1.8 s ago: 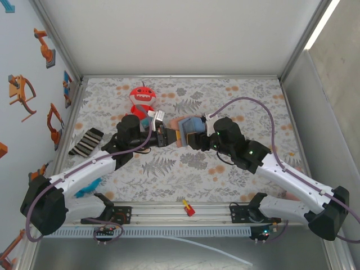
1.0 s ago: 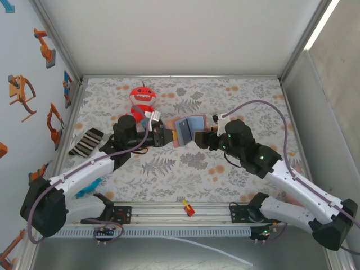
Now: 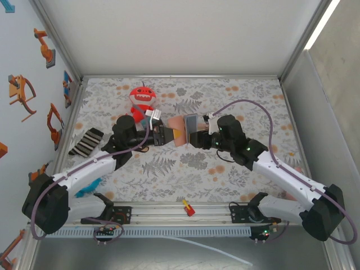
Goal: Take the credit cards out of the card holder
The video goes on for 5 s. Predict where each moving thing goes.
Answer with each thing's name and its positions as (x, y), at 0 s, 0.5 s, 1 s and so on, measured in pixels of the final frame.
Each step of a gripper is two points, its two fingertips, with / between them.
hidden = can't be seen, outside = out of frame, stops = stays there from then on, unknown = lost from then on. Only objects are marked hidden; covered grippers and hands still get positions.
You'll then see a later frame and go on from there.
pink card holder with clear sleeves: (186, 130) (185, 126) (184, 123) (183, 120) (184, 119) (182, 119) (180, 119) (177, 119) (181, 117) (186, 114) (191, 112)
robot's left gripper: (180, 134)/(180, 134) (184, 135)/(184, 135) (182, 126)/(182, 126) (178, 124)/(178, 124) (179, 126)/(179, 126) (183, 122)/(183, 123) (183, 123)/(183, 123) (174, 125)/(174, 126) (181, 116)/(181, 117) (185, 112)/(185, 113) (185, 118)/(185, 118)
robot's right gripper: (190, 136)/(197, 134) (191, 134)/(196, 132) (207, 128)/(217, 126) (212, 123)/(220, 126) (205, 114)/(205, 118) (198, 114)/(194, 118) (199, 110)/(195, 111) (198, 114)/(195, 116) (203, 114)/(197, 116) (208, 108)/(200, 109) (210, 106)/(203, 106)

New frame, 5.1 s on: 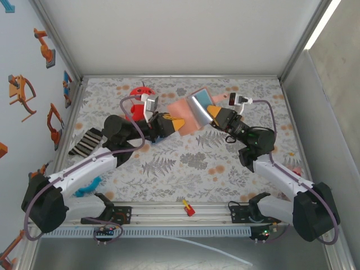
pink card holder with clear sleeves: (192, 111) (191, 119) (189, 127) (191, 127) (192, 127) (192, 128) (191, 128) (191, 129) (191, 131) stops
robot's left gripper: (183, 122)/(183, 122) (181, 124)/(181, 125) (181, 121)/(186, 127) (180, 122)/(185, 124) (183, 126)/(188, 128) (185, 126)/(191, 129) (186, 128)/(189, 128) (187, 129)/(187, 129) stops
robot's right gripper: (209, 106)/(204, 106) (202, 109)/(202, 109) (200, 119)/(200, 119) (199, 123)/(200, 123) (205, 120)/(207, 120) (203, 121)/(205, 121) (203, 122)/(205, 121) (203, 123)/(204, 123) (199, 125)/(202, 125) (198, 125)/(200, 124) (198, 123)/(199, 123)

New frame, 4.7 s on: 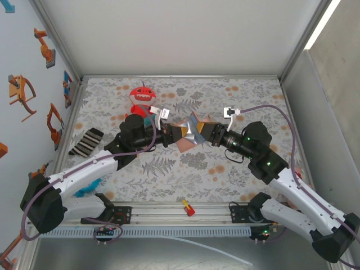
pink card holder with clear sleeves: (190, 132) (190, 132) (190, 132) (193, 131) (195, 130) (197, 129) (197, 128) (197, 128) (195, 132) (192, 139) (190, 146)
black credit card: hidden hidden hidden (193, 133) (192, 133) (191, 133) (190, 133) (190, 133) (188, 136) (185, 141) (183, 147)
robot's left gripper: (187, 130)/(187, 130) (186, 129)/(186, 130) (185, 130)/(185, 130) (187, 128)/(188, 130) (183, 127)/(187, 131) (182, 128)/(184, 130) (180, 130)/(184, 134) (182, 128)/(186, 134) (185, 131)/(185, 132) (172, 130)/(173, 130) (181, 148)/(182, 148)
robot's right gripper: (198, 124)/(200, 124) (197, 123)/(198, 123) (200, 125)/(202, 125) (201, 127)/(202, 127) (203, 127)/(204, 127) (204, 127)/(205, 127) (206, 126)/(206, 126) (206, 125)/(206, 125) (205, 126)/(207, 126) (223, 129)/(231, 128) (203, 141)/(208, 141)

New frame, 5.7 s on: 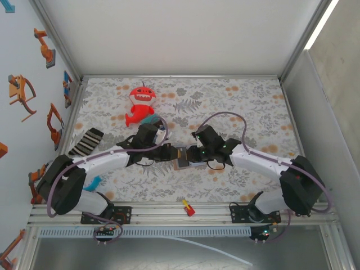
pink card holder with clear sleeves: (190, 157) (188, 162) stops
black credit card: (182, 157) (181, 162) (180, 163) (179, 164) (179, 164) (182, 161) (182, 161) stops
robot's left gripper: (179, 156)/(180, 156) (178, 161)/(179, 161) (172, 161)/(178, 160) (159, 154)/(171, 155) (169, 164)/(177, 164) (172, 160)/(177, 160) (173, 160)/(177, 160) stops
robot's right gripper: (188, 156)/(191, 156) (189, 162)/(192, 162) (188, 161)/(191, 161) (190, 156)/(193, 156) (191, 157)/(195, 157) (192, 161)/(195, 162) (190, 161)/(192, 162) (188, 163)/(190, 164) (187, 163)/(188, 163) (188, 163)/(188, 163) (193, 163)/(193, 163)

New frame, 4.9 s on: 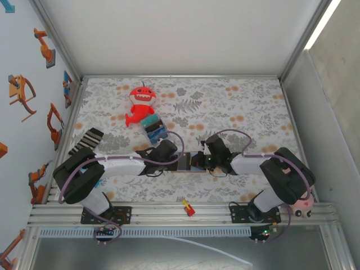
black credit card: (184, 161) (186, 161) (187, 161) (187, 161) (187, 161) (193, 157) (192, 152) (186, 146) (183, 147) (182, 152) (178, 148)
robot's left gripper: (175, 162)/(176, 162) (175, 159)/(179, 160) (180, 160)/(182, 160) (181, 162)/(182, 162) (181, 162)/(181, 162) (179, 160)/(180, 160) (168, 142)/(179, 144) (161, 128)/(173, 138) (174, 132)/(179, 144) (179, 146)/(180, 150) (175, 147)/(175, 147)
robot's right gripper: (191, 163)/(191, 163) (195, 164)/(195, 164) (192, 162)/(194, 163) (190, 162)/(192, 163) (190, 161)/(190, 161) (198, 159)/(198, 159) (199, 153)/(199, 153) (190, 147)/(190, 147) (186, 149)/(186, 149) (185, 151)/(185, 151) (191, 148)/(196, 142)

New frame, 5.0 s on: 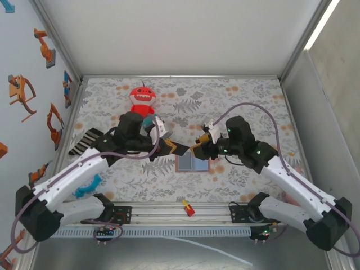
black credit card: (178, 148) (171, 136) (171, 132) (172, 135) (172, 140) (171, 140) (168, 136) (154, 125) stops
robot's left gripper: (175, 146)/(175, 147) (165, 134)/(165, 134) (166, 131)/(166, 131) (160, 128)/(166, 133) (163, 129)/(171, 137) (172, 138)/(173, 141) (165, 134)/(165, 134) (154, 121)/(154, 122) stops
robot's right gripper: (191, 148)/(196, 142) (187, 139)/(193, 136) (177, 135)/(178, 133) (178, 137)/(178, 137) (179, 143)/(179, 143) (180, 145)/(180, 145) (181, 145)/(191, 137) (194, 137)/(212, 133) (205, 135)/(225, 133) stops

